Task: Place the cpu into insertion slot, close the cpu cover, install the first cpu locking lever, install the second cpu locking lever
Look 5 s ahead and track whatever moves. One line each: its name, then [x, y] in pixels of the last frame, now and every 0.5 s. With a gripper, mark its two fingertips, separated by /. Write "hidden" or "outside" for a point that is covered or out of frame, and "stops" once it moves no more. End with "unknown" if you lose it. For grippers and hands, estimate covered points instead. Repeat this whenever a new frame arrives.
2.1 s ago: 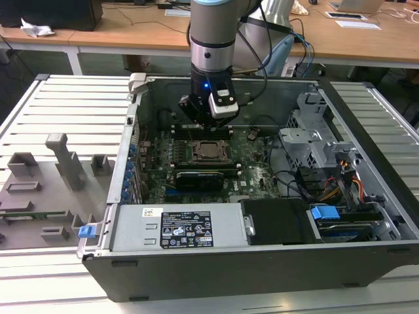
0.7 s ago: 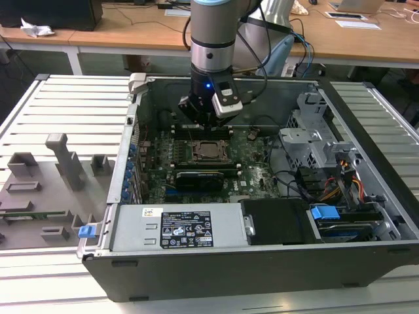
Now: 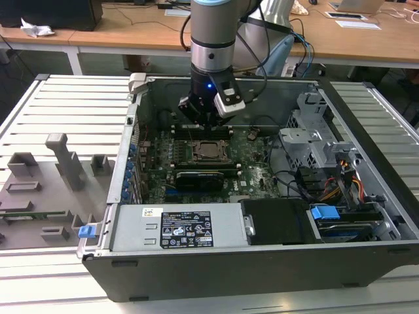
gripper: [207, 139]/[207, 139] [207, 139]/[207, 139] [208, 134]/[207, 134] [208, 132]/[207, 132] [206, 132]/[206, 132] [197, 132]/[197, 132] [189, 132]/[189, 132] [186, 132]/[186, 132] [183, 131]/[183, 131] [181, 129]/[180, 129] [181, 127]/[180, 127]

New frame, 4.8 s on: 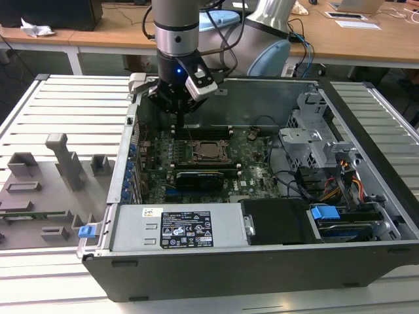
first metal CPU locking lever: [190, 133] [190, 133] [192, 133] [196, 134] [200, 134] [204, 135] stops
gripper: [181, 127]/[180, 127] [182, 127]/[182, 127] [185, 127]/[184, 127] [187, 127]/[187, 127] [189, 127]/[189, 127] [194, 127]/[194, 127] [200, 127]/[200, 127] [201, 128]/[201, 128] [203, 130]/[202, 130] stops

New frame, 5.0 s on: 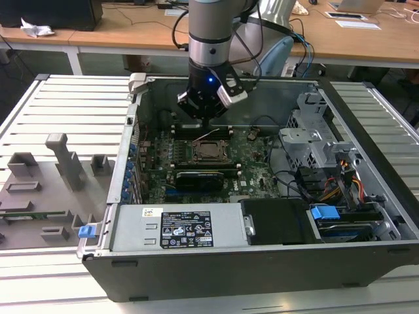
gripper: [205, 131]/[204, 131] [205, 132]/[205, 132] [206, 133]/[205, 133] [207, 132]/[206, 132] [208, 132]/[208, 132] [210, 133]/[210, 133] [212, 134]/[212, 134] [213, 136]/[213, 136] [214, 138]/[214, 138] stops

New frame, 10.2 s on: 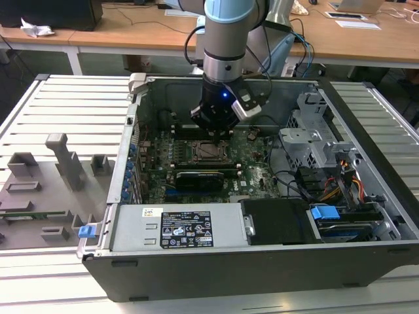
gripper: [216, 144]/[215, 144] [217, 137]/[216, 137] [217, 134]/[217, 134] [217, 137]/[217, 137] [218, 141]/[218, 141] [218, 145]/[218, 145] [218, 147]/[218, 147] [219, 150]/[218, 150] [218, 152]/[218, 152] stops

